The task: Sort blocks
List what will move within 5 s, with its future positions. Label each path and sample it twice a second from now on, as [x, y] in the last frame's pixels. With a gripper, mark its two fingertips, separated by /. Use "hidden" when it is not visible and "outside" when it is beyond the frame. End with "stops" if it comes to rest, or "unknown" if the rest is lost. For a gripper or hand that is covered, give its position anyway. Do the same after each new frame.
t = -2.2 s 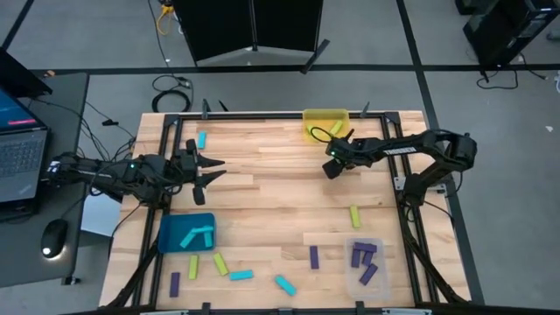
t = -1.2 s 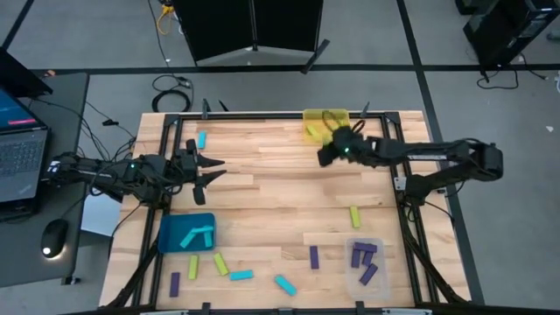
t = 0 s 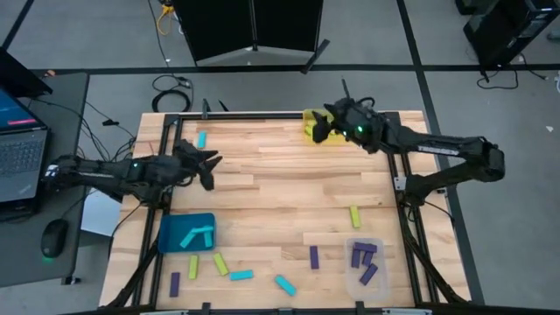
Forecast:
robot's left gripper: [218, 152]/[223, 157] [211, 141]/[219, 145] [196, 135]/[211, 139] [196, 138]/[211, 142] [201, 141]/[214, 144] [191, 137]/[205, 139] [195, 140]/[209, 143] [198, 140]/[211, 143] [204, 142]/[210, 144] [207, 139]/[211, 141] [193, 167]/[196, 171]
robot's right gripper: [312, 112]/[324, 106] [300, 157]/[311, 147] [316, 175]/[329, 165] [316, 174]/[329, 164] [316, 174]/[329, 164] [317, 172]/[330, 163] [316, 169]/[328, 160] stops

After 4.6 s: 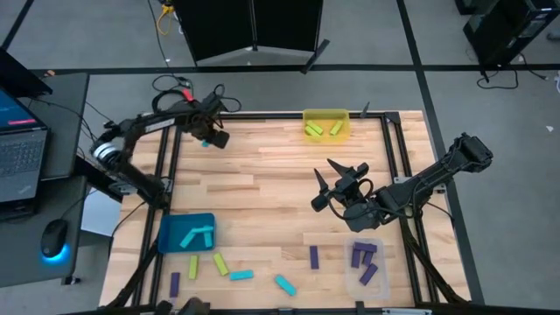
teal block: [207, 138] hidden hidden hidden [179, 226] stops
robot's left gripper: [208, 137]/[212, 139] [188, 179]/[191, 183] [184, 224]/[185, 229] [185, 217]/[188, 232] [229, 198]/[229, 217] [231, 193]/[228, 214] [218, 183]/[217, 203] [221, 182]/[219, 202] [222, 178]/[221, 198] [220, 174]/[220, 194] [219, 171]/[220, 191]
robot's right gripper: [315, 169]/[328, 160] [315, 168]/[328, 159] [315, 168]/[327, 159] [313, 169]/[326, 160] [303, 169]/[315, 160] [278, 190]/[287, 179] [263, 203]/[269, 190] [296, 230]/[305, 220] [285, 237]/[295, 228] [272, 243]/[280, 233] [265, 246]/[269, 232]

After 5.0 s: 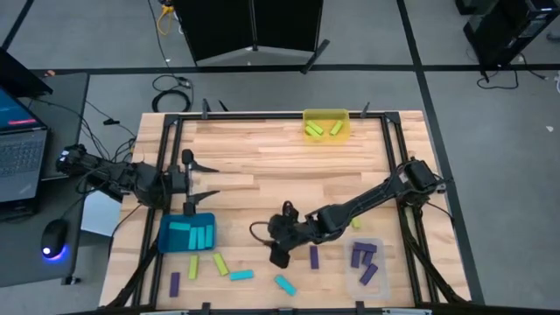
robot's left gripper: [219, 171]/[220, 191] [219, 171]/[220, 191] [219, 171]/[220, 191] [219, 172]/[220, 191] [218, 168]/[220, 187] [214, 163]/[217, 180] [204, 161]/[204, 178] stops
robot's right gripper: [265, 246]/[269, 232] [289, 236]/[297, 224] [313, 248]/[324, 240] [265, 253]/[272, 239] [244, 268]/[244, 248] [241, 282]/[240, 263] [243, 288]/[243, 269] stops

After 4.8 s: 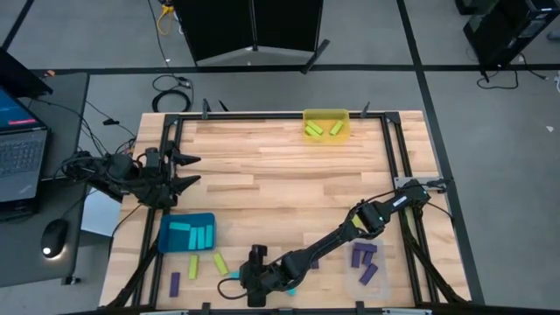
teal block: [241, 275] [241, 273] [241, 272] [229, 259] [213, 244] [197, 230] [193, 230] [193, 235] stops
robot's left gripper: [201, 160]/[201, 177] [201, 160]/[201, 177] [201, 160]/[201, 177] [201, 160]/[201, 177] [201, 159]/[200, 177] [201, 160]/[199, 178] [201, 161]/[200, 179] [206, 174]/[203, 193] [225, 189]/[222, 207] [233, 241]/[222, 256] [229, 260]/[217, 273]
robot's right gripper: [242, 285]/[243, 267] [244, 283]/[246, 269] [245, 278]/[246, 271] [236, 263]/[237, 255] [200, 229]/[202, 221] [192, 231]/[195, 224] [192, 235]/[195, 220] [201, 229]/[206, 214] [268, 202]/[274, 190] [294, 196]/[299, 184] [294, 196]/[300, 184]

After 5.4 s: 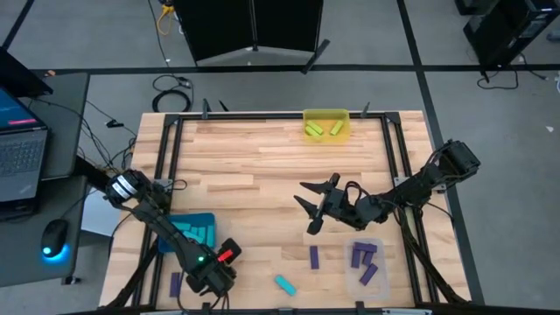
lime green block: hidden hidden hidden hidden [310, 126] [316, 123] [328, 134] stops
robot's left gripper: [229, 261]/[217, 272] [227, 264]/[222, 268] [250, 250]/[246, 254] [288, 189]/[286, 195] [313, 127]/[314, 132] [318, 113]/[323, 120] [306, 106]/[311, 115] [254, 148]/[255, 156] [220, 165]/[219, 174] [216, 169]/[214, 178] [207, 168]/[205, 177]
robot's right gripper: [294, 196]/[300, 184] [294, 196]/[300, 184] [302, 203]/[308, 189] [313, 214]/[320, 199] [317, 212]/[326, 197] [320, 207]/[330, 192] [320, 206]/[330, 192] [295, 185]/[304, 172] [258, 230]/[261, 217] [268, 276]/[272, 262] [280, 292]/[286, 278]

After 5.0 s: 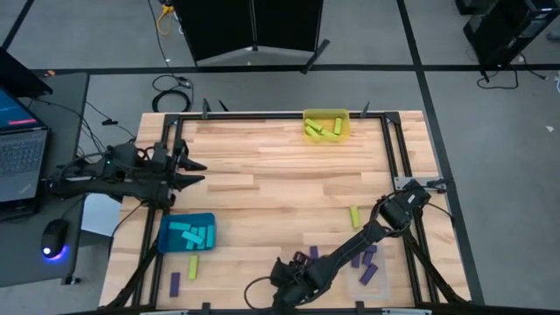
teal block: hidden hidden hidden hidden [233, 235] [210, 230] [200, 230] stops
robot's left gripper: [207, 168]/[205, 177] [207, 169]/[205, 178] [207, 169]/[205, 178] [207, 169]/[205, 178] [207, 170]/[205, 178] [196, 168]/[192, 177] [196, 168]/[192, 177] [201, 163]/[199, 171] [204, 156]/[205, 163] [227, 180]/[230, 186] [215, 245]/[219, 253]
robot's right gripper: [280, 292]/[286, 278] [283, 287]/[289, 273] [287, 280]/[290, 274] [279, 266]/[282, 259] [219, 229]/[222, 222] [194, 225]/[196, 219] [189, 229]/[193, 217] [185, 245]/[189, 226] [257, 202]/[262, 188] [304, 175]/[312, 162] [307, 169]/[313, 154]

